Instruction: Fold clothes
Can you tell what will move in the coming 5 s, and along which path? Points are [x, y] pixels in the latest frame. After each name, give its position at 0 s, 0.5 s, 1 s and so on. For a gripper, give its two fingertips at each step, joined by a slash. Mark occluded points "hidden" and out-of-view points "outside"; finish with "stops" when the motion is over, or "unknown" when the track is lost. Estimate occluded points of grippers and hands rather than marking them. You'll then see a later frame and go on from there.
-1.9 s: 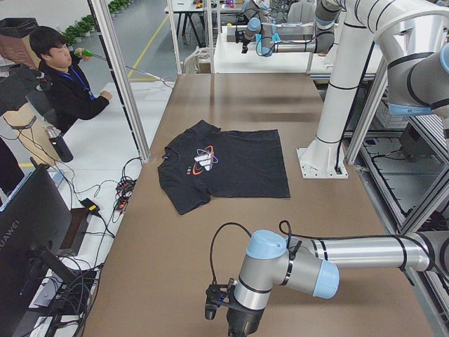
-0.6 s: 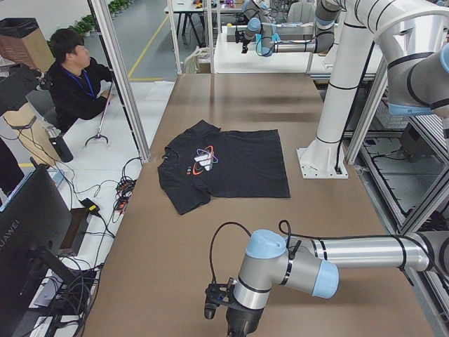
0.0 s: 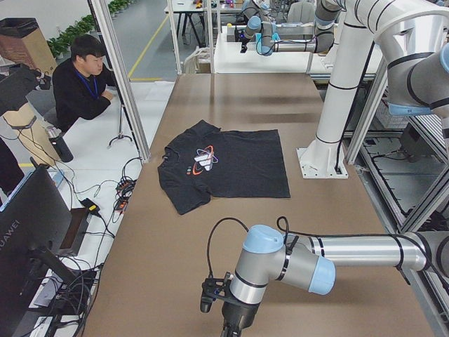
left gripper: outside outside outside [160, 316]/[162, 311] [147, 287]/[148, 283] [141, 261]/[142, 257] [156, 243]/[157, 239] [167, 229]/[169, 226] [172, 224]/[174, 221] [175, 220]/[176, 217] [176, 218]/[177, 214]
right gripper: [241, 53]/[243, 52] [238, 52]/[240, 52] [234, 52]/[237, 51] [229, 55]/[231, 54] [215, 71]/[217, 70] [203, 87]/[206, 85] [201, 99]/[203, 98] [199, 107]/[201, 106] stops

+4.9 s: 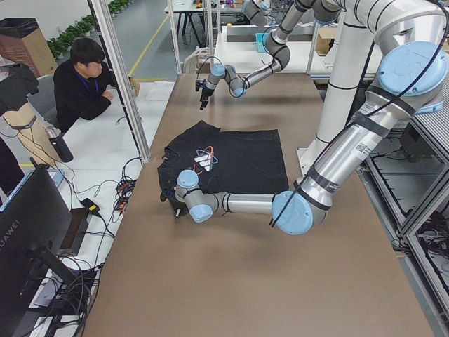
left gripper: [176, 218]/[177, 214] [175, 218]/[176, 215] [173, 218]/[175, 216] [175, 218]/[176, 216] [176, 217]/[177, 216] [177, 212]/[178, 211] [180, 194]/[180, 193] [184, 179]/[185, 178] [192, 170]/[193, 169] [199, 163]/[199, 161] [199, 163]/[199, 161]

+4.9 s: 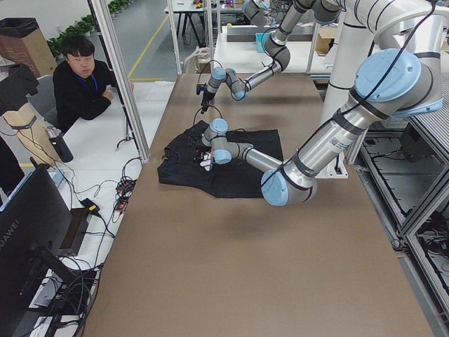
left gripper: [199, 163]/[199, 161] [199, 164]/[200, 161] [200, 164]/[201, 161] [199, 163]/[200, 160] [199, 162]/[199, 159] [195, 165]/[195, 162] [190, 167]/[191, 165] [188, 169]/[189, 166] [188, 169]/[188, 166] [204, 173]/[204, 170] [228, 177]/[228, 174]
right gripper: [201, 114]/[203, 113] [201, 118]/[202, 117] [200, 122]/[201, 120] [200, 122]/[201, 121] [201, 121]/[201, 121] [199, 127]/[199, 126] [197, 133]/[197, 132] [196, 137]/[197, 136] [197, 138]/[198, 137] [209, 137]/[210, 136] [226, 134]/[227, 133]

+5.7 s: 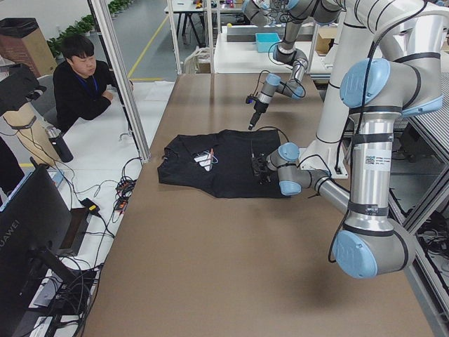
left gripper: [260, 184]/[260, 180] [276, 193]/[276, 189] [292, 202]/[291, 198] [293, 202]/[292, 198] [291, 200]/[291, 197] [290, 198]/[290, 196] [290, 197]/[290, 195] [290, 196]/[290, 194] [289, 195]/[289, 194] [289, 195]/[289, 193] [285, 188]/[285, 186]
right gripper: [249, 130]/[250, 128] [258, 127]/[259, 126] [266, 125]/[268, 123] [267, 124]/[269, 123] [267, 124]/[269, 123] [267, 124]/[269, 123] [267, 125]/[269, 123] [269, 126]/[270, 125] [272, 127]/[273, 126] [276, 129]/[276, 128] [276, 126]/[276, 125]

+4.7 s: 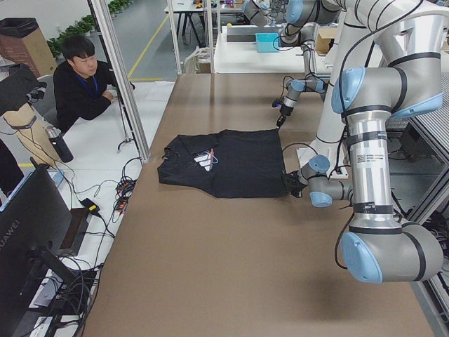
black printed T-shirt: [226, 163] [224, 161] [222, 160] [225, 158] [228, 156] [236, 157] [247, 160] [245, 160] [240, 159] [236, 159] [233, 161]
left gripper: [289, 194]/[289, 193] [282, 182]/[282, 180] [276, 169]/[276, 168] [282, 165]/[282, 164] [287, 161]/[287, 160] [291, 158]/[291, 157] [293, 156]/[293, 155] [270, 156]/[270, 154] [247, 155]/[247, 154] [228, 157]/[228, 156] [214, 165]/[214, 164]
right gripper: [277, 129]/[278, 128] [275, 123]/[275, 122] [273, 117]/[273, 116] [277, 111]/[277, 110] [281, 105]/[281, 105] [285, 100]/[285, 99] [289, 95]/[290, 95] [273, 95]/[273, 94] [255, 97]/[255, 96] [240, 99]/[241, 98] [233, 105]/[233, 105]

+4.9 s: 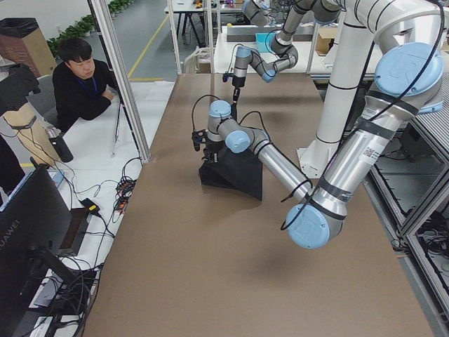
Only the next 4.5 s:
black printed T-shirt: [234, 160] [232, 163] [231, 165] [230, 166] [229, 166] [228, 166] stops
left gripper: [216, 163]/[216, 161] [209, 170]/[209, 169] [202, 177]/[202, 176] [205, 186]/[205, 184] [210, 195]/[210, 192] [219, 203]/[220, 200] [243, 209]/[243, 205] [253, 209]/[253, 206] [248, 208]/[248, 206] [236, 209]/[236, 208]
right gripper: [234, 103]/[235, 103] [228, 111]/[229, 110] [222, 118]/[223, 118] [221, 121]/[222, 119] [222, 122]/[222, 120] [222, 123]/[223, 121] [225, 124]/[226, 123] stops

